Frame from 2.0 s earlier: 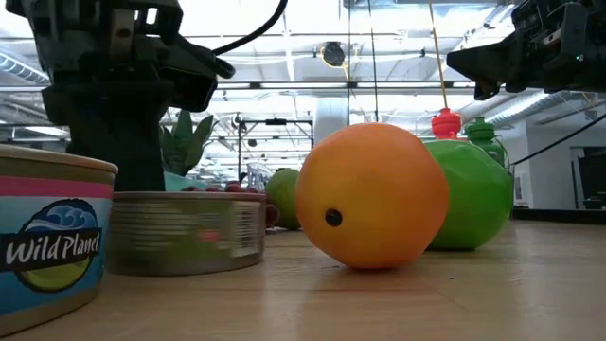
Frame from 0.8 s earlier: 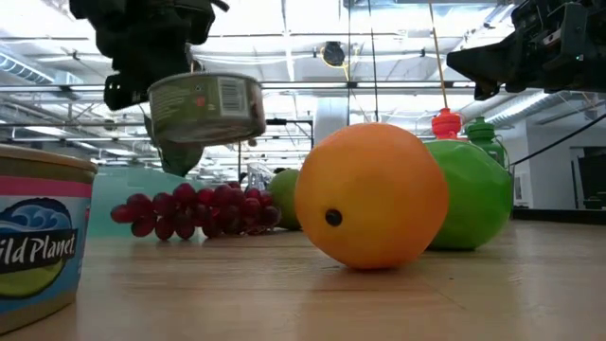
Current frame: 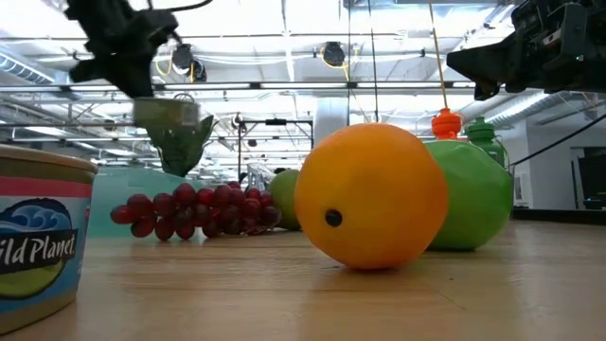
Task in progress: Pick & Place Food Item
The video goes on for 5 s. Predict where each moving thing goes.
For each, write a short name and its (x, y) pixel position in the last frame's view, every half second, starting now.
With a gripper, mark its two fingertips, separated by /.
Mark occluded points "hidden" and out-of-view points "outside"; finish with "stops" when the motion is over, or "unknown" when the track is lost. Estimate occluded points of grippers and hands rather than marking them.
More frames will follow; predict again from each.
olive green tin can: (167, 114) (128, 145) (116, 172) hidden hidden hidden hidden hidden hidden hidden hidden
robot's left gripper: (157, 110)/(157, 109) (120, 132)/(120, 132) (107, 159)/(108, 159) (109, 168)/(110, 168) (112, 170)/(113, 170) (110, 177)/(112, 177) (110, 178)/(112, 178) (115, 168)/(117, 168) (137, 141)/(139, 141) (208, 60)/(208, 59) (188, 63)/(188, 62)

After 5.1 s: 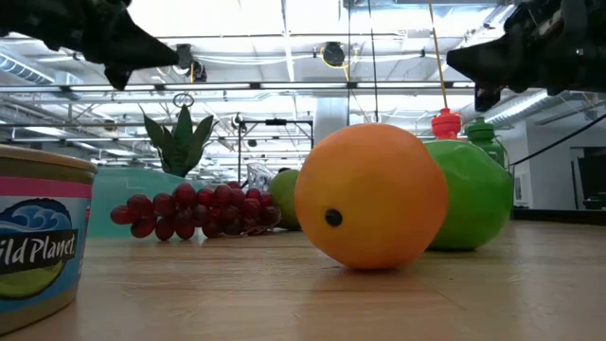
red bell pepper: hidden hidden hidden hidden hidden hidden hidden (369, 76) (361, 54) (360, 41) (365, 33)
robot's left gripper: (182, 58)/(181, 56) (173, 54)/(173, 53) (174, 49)/(174, 47) (174, 49)/(174, 47) (174, 49)/(174, 47) (174, 47)/(174, 46) (176, 36)/(176, 34) (191, 39)/(192, 38) (246, 50)/(247, 25) (320, 38)/(322, 6) (339, 44)/(342, 8)
robot's right gripper: (446, 95)/(445, 96) (448, 65)/(447, 67) outside (397, 21)/(381, 48) (404, 179)/(399, 183) (391, 211)/(393, 210) (378, 162)/(379, 167) (373, 94)/(375, 102) (365, 67)/(364, 81) (366, 51)/(358, 69) (369, 37)/(358, 58)

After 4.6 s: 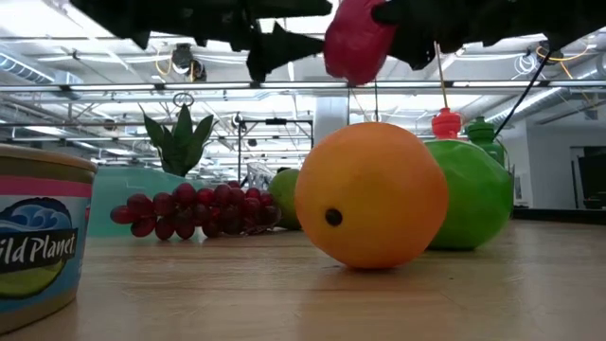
red bell pepper: (360, 40) (365, 33) (361, 34) (362, 33) (361, 37) (361, 31) (358, 16) (353, 3) (348, 4) (343, 5) (329, 42)
robot's left gripper: (330, 46)/(333, 11) (338, 46)/(343, 12) (329, 49)/(343, 24) (331, 48)/(344, 19) (318, 74)/(340, 38) (325, 35)/(344, 4) (334, 27)/outside (341, 17)/outside (343, 5)/outside outside (308, 27)/(320, 6)
robot's right gripper: (367, 48)/(358, 67) (368, 33)/(357, 55) (368, 34)/(357, 55) (368, 33)/(357, 54) (365, 44)/(357, 62) (367, 38)/(357, 57) (370, 2)/(357, 28) outside/(351, 12) outside/(349, 17) (377, 1)/(366, 31) (417, 39)/(405, 66)

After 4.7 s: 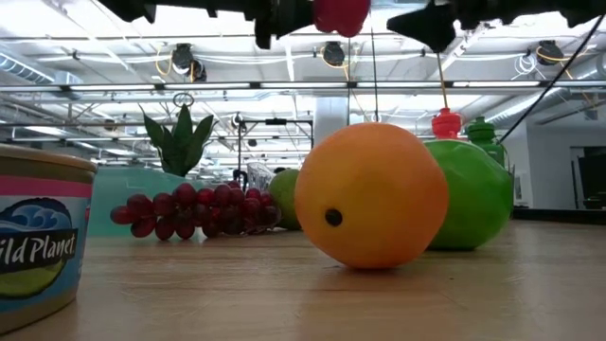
red bell pepper: (341, 6) (322, 67) (302, 128) (289, 155) hidden hidden hidden hidden hidden hidden hidden
robot's left gripper: (335, 4)/outside (298, 51)/(312, 36) (292, 125)/(308, 116) (276, 163)/(296, 157) (272, 165)/(299, 157) (276, 122)/(301, 107) (255, 35)/(257, 1) (221, 39)/outside (221, 43)/outside (221, 47)/(212, 1) (221, 48)/outside
robot's right gripper: (391, 21)/(382, 48) (427, 52)/(417, 77) (435, 47)/(423, 72) (435, 48)/(423, 72) (435, 48)/(423, 72) (435, 47)/(423, 72) (450, 34)/(426, 64) outside/(412, 17) (439, 119)/(401, 117) (440, 240)/(396, 215) (458, 247)/(411, 231)

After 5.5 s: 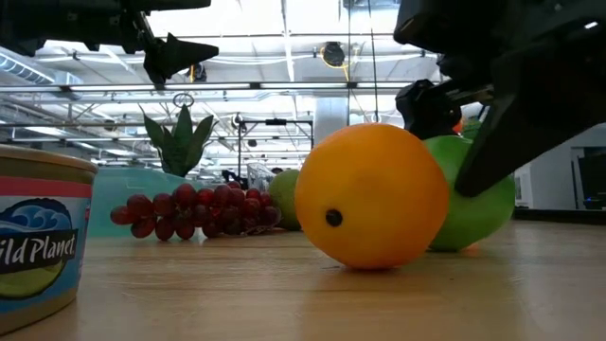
green apple: (455, 193) (443, 135) (417, 81) (386, 38) (384, 11) (387, 6) (385, 8) (374, 4) (360, 1) (331, 48) (318, 124)
robot's left gripper: (221, 48)/outside (221, 49)/outside (229, 59)/(230, 19) (308, 33)/(321, 34) outside/(381, 19) outside/(391, 4) outside/(388, 6) outside outside (324, 47)/(338, 44) (310, 125)/(327, 115)
robot's right gripper: (465, 275)/(411, 243) (464, 263)/(419, 237) (402, 90)/(392, 92) (373, 41)/(370, 70) (379, 8)/(365, 49) (379, 3)/(363, 47) (375, 10)/(359, 52) outside/(375, 41) (403, 21)/(390, 57) (421, 41)/(409, 70) (421, 47)/(410, 74)

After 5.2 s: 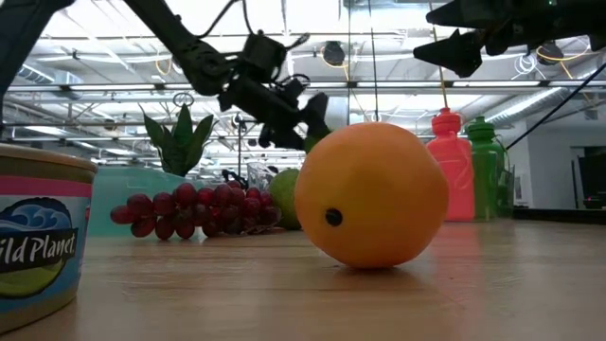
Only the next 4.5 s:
green apple: (322, 146) (313, 157) (313, 158) (308, 166) (307, 170) (313, 164) hidden hidden hidden hidden
robot's left gripper: (314, 144)/(333, 137) (302, 154)/(327, 149) (301, 156)/(329, 151) (301, 158)/(328, 155) (294, 171)/(321, 167) (308, 162)/(336, 150) (311, 172)/(338, 159) (298, 170)/(327, 168) (291, 96)/(309, 81) (258, 37)/(251, 1)

